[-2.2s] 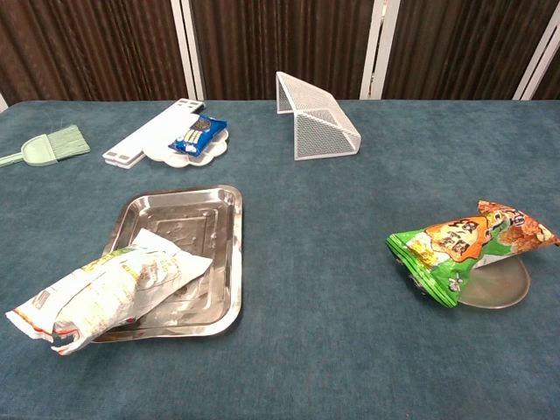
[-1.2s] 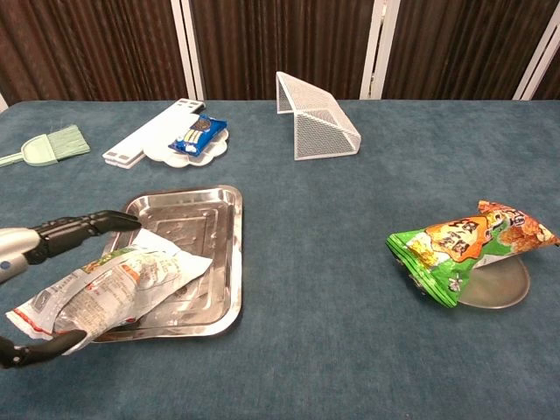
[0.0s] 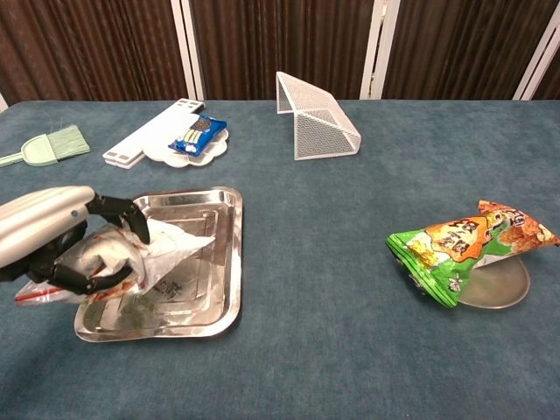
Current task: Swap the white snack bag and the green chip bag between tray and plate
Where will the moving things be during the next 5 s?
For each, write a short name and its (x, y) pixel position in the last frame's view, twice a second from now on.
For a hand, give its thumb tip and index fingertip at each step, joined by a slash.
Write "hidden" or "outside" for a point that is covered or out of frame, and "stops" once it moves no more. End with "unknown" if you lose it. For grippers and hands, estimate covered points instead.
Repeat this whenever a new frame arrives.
white snack bag: (114, 262) (198, 168) (285, 163) (334, 178) (337, 199) (333, 209) (333, 209) (333, 209) (333, 209) (334, 209) (338, 207)
green chip bag: (468, 248) (468, 248) (468, 248) (468, 248) (468, 248) (468, 248) (468, 248) (479, 233) (427, 259) (348, 306) (348, 309)
left robot hand: (131, 268)/(148, 242) (215, 169)/(222, 147) (307, 162)/(312, 144) (363, 173)/(375, 113) (360, 198)/(377, 130) (224, 211)/(253, 136) (92, 205)/(123, 126) (55, 195)/(86, 118) (48, 187)/(77, 113) (39, 184)/(66, 112) (32, 188)/(57, 119)
right robot hand: outside outside outside outside outside (558, 236)/(543, 157) (508, 257)/(488, 197) (477, 254)/(453, 205) (425, 266)/(401, 221) (365, 283)/(338, 234) (407, 223)/(358, 135)

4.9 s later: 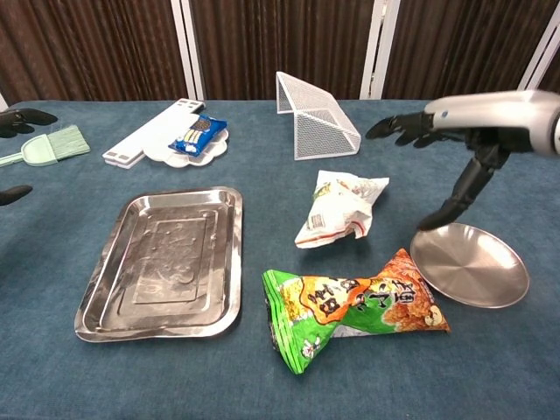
white snack bag: (339, 207) (338, 207) (342, 202) (383, 178) (491, 186) (506, 247) (485, 245) stops
left robot hand: (32, 188)/(58, 119) (29, 190)/(53, 121) (24, 190)/(49, 125) (30, 195)/(58, 129) (42, 210)/(75, 141) (43, 221)/(80, 152) (46, 234)/(88, 161) (154, 310)/(215, 217) (288, 339)/(338, 240) (340, 344)/(374, 267) (339, 318)/(354, 273)
right robot hand: (418, 228)/(366, 136) (361, 205)/(325, 133) (347, 231)/(319, 168) (378, 197)/(364, 147) (496, 207)/(461, 158) (528, 265)/(474, 209) (552, 249)/(482, 146) outside outside outside outside

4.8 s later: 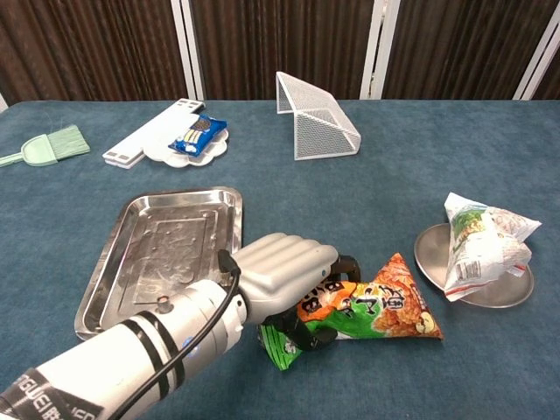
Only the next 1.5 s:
green chip bag: (348, 311) (322, 277) (217, 212) (161, 230)
left robot hand: (337, 333)/(357, 283) (319, 286)/(329, 247) (217, 223)/(231, 179) (159, 243)/(195, 178)

